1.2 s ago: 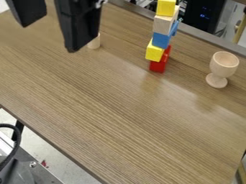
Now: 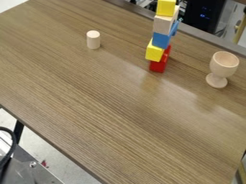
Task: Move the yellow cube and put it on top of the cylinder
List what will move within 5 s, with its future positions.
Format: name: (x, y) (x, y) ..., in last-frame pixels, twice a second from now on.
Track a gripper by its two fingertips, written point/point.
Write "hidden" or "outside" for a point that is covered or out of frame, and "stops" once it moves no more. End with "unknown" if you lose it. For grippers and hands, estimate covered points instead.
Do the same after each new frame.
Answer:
yellow cube: (166, 7) (166, 7) (166, 7) (166, 7) (166, 7) (166, 7) (166, 7) (164, 6) (160, 4) (160, 4) hidden
black robot gripper: outside outside outside outside outside outside (151, 7)/(183, 13) (147, 4)/(177, 11) (148, 3)/(170, 8) (148, 3)/(170, 8) outside

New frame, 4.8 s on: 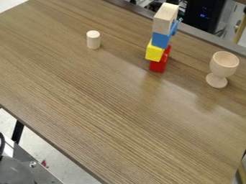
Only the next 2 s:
yellow cube: hidden hidden (99, 9) (95, 16) (92, 22)
black robot gripper: outside outside (87, 10)/(107, 13) (83, 17)/(103, 21) (80, 23)/(99, 26)

